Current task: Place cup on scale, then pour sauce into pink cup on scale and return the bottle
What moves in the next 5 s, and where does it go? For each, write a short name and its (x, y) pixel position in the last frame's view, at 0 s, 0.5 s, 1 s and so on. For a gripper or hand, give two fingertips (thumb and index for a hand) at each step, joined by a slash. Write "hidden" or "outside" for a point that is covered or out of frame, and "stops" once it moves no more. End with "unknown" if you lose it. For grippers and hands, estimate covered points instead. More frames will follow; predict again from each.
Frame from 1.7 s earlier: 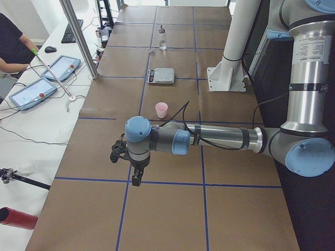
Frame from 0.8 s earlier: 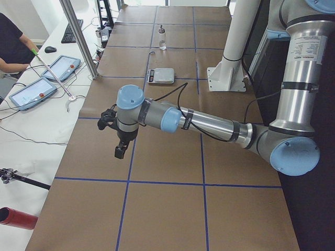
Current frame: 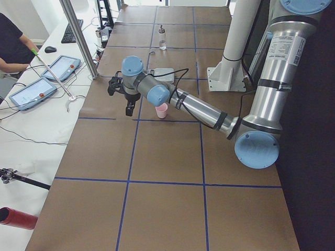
pink cup: (162, 110) (162, 110) (162, 110) (162, 110) (162, 110) (162, 110) (161, 107) (159, 100) (158, 93) (160, 85) (161, 77)
robot's left gripper: (130, 116)/(135, 101) (150, 113)/(150, 100) (159, 115)/(157, 104) (161, 118)/(159, 107) (163, 118)/(161, 107) (163, 118)/(162, 108) (163, 118)/(163, 112) (163, 111)/(163, 111) (158, 95)/(158, 95) (159, 73)/(159, 73) (165, 69)/(165, 69)

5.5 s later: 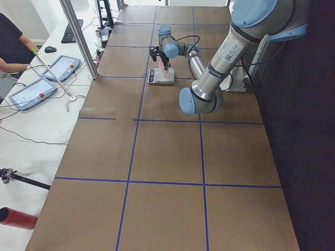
robot's left gripper: (166, 70)/(166, 70) (166, 71)/(166, 71) (165, 72)/(165, 71) (166, 72)/(164, 68) (165, 64)/(162, 55) (157, 61)/(154, 50) (151, 66)/(148, 55) (143, 81)/(143, 69) (134, 103)/(139, 93) (126, 123)/(136, 113) (123, 130)/(133, 120)
robot's right gripper: (161, 2)/outside (161, 2)/outside (161, 2)/outside (161, 2)/outside (162, 0)/outside outside (177, 5)/(178, 3) (178, 21)/(181, 17) (177, 33)/(179, 28) (172, 38)/(174, 32) (168, 41)/(170, 35)

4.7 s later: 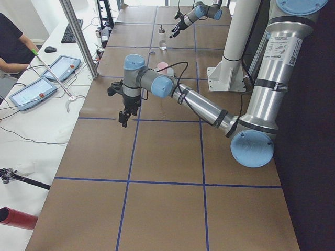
clear glass sauce bottle: (162, 38) (162, 38) (162, 38) (162, 38) (159, 36) (157, 34) (157, 32) (161, 38) (161, 43) (160, 45) (160, 45)
robot's left gripper: (124, 127)/(134, 117) (123, 131)/(133, 121) (123, 132)/(133, 121) (123, 131)/(133, 121) (122, 129)/(132, 119) (121, 129)/(131, 119) (120, 132)/(130, 122) (117, 144)/(128, 133) (119, 160)/(131, 147) (120, 165)/(132, 151) (118, 167)/(130, 153)
robot's right gripper: (170, 39)/(172, 33) (167, 42)/(169, 36) (164, 43)/(166, 36) (160, 43)/(163, 37) (157, 43)/(158, 38) (154, 37)/(154, 32) (155, 40)/(154, 33) (159, 46)/(158, 38) (158, 48)/(157, 40) (157, 49)/(155, 42) (156, 49)/(155, 43)

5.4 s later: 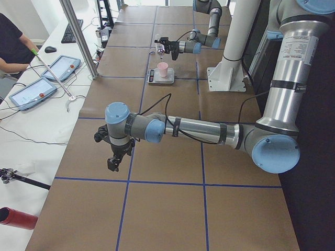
clear glass sauce bottle: (160, 46) (160, 45) (160, 44) (160, 45) (161, 47) (161, 48) (160, 46) (159, 44) (160, 38) stops
robot's left gripper: (117, 170)/(129, 156) (117, 170)/(129, 156) (117, 170)/(129, 156) (116, 169)/(128, 155) (116, 169)/(128, 155) (116, 169)/(128, 155) (116, 168)/(128, 154) (115, 167)/(127, 154) (113, 164)/(126, 151) stops
robot's right gripper: (157, 49)/(155, 43) (157, 46)/(156, 41) (157, 45)/(156, 40) (157, 46)/(157, 41) (158, 49)/(157, 43) (159, 52)/(158, 45) (159, 53)/(158, 45) (156, 51)/(156, 44) (157, 40)/(157, 35) (158, 41)/(158, 36) (157, 42)/(157, 38)

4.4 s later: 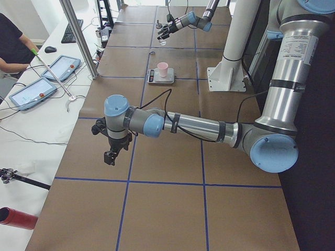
robot's right gripper: (158, 40)/(158, 35) (157, 43)/(157, 38) (157, 42)/(157, 38) (157, 43)/(157, 39) (157, 44)/(157, 39) (158, 44)/(158, 38) (160, 43)/(160, 37) (163, 43)/(162, 37) (173, 41)/(171, 35) (177, 36)/(176, 30) (176, 22)/(174, 18)

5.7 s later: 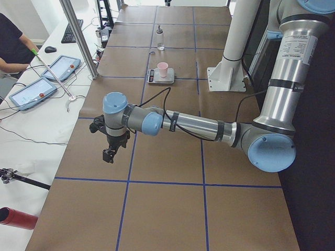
human hand on the left: outside outside outside (17, 70)/(15, 75) (21, 68)/(20, 73) (25, 67)/(24, 71) outside outside outside outside outside
robot's left gripper: (112, 162)/(124, 148) (113, 160)/(125, 146) (123, 172)/(134, 156) (128, 187)/(137, 169) (127, 187)/(137, 170) (129, 186)/(135, 167) stops

